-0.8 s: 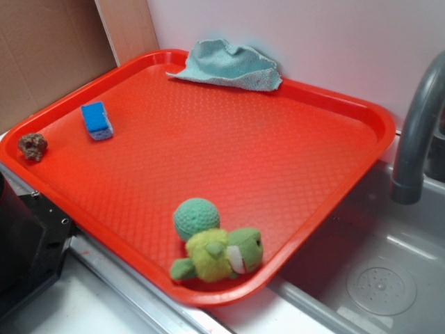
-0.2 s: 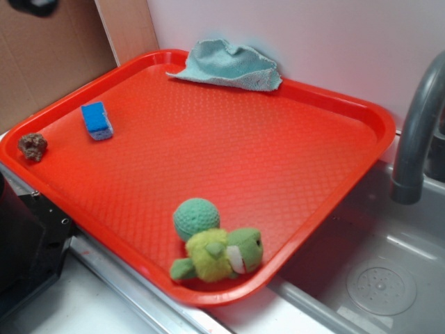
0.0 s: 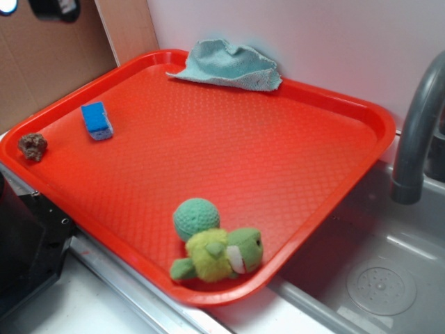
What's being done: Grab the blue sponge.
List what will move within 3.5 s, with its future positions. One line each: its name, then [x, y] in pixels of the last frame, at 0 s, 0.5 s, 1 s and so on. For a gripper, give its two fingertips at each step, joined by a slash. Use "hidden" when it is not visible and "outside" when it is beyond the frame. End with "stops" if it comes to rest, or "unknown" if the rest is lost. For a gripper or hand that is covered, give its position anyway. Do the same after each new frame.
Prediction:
blue sponge: [97, 120] [97, 120] [97, 120] [97, 120] [98, 120] [97, 101] [84, 68] [88, 46]
robot's right gripper: [16, 24]/[67, 30] [29, 55]/[82, 38] [40, 66]/[92, 50] [78, 114]/[124, 102] [89, 134]/[128, 126] [99, 124]/[130, 120] [76, 74]/[108, 75] [90, 63]/[114, 77]

